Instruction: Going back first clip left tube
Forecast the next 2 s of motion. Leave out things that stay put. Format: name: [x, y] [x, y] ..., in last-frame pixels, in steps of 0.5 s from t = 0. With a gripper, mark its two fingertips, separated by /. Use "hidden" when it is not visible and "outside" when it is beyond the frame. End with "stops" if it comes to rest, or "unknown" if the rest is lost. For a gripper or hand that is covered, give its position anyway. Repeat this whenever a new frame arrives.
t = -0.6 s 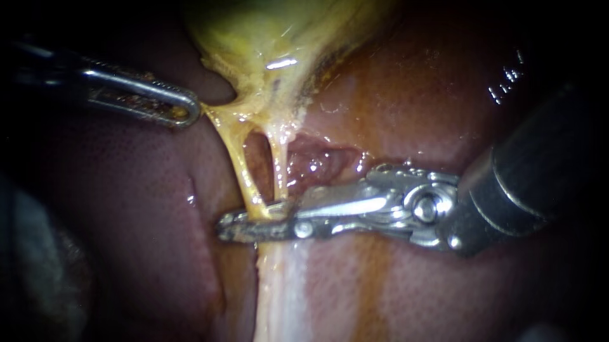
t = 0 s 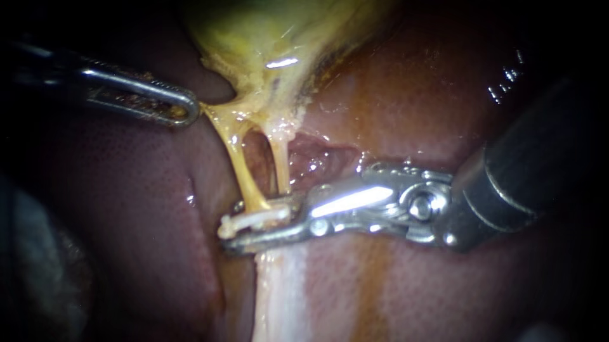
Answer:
white surgical clip: [254, 220] [253, 218] [255, 222] [261, 229] [266, 237]
yellow-green gallbladder with tubes: [281, 76] [281, 76] [282, 79] [285, 84] [288, 88]
left gripper: [199, 106]/[196, 115] [198, 106]/[195, 115] [208, 113]/[205, 122] [225, 124]/[222, 133] [242, 136]/[238, 144]
right gripper: [229, 210]/[224, 248] [273, 186]/[269, 239] [308, 172]/[306, 234] [338, 165]/[337, 230] [367, 159]/[369, 227]

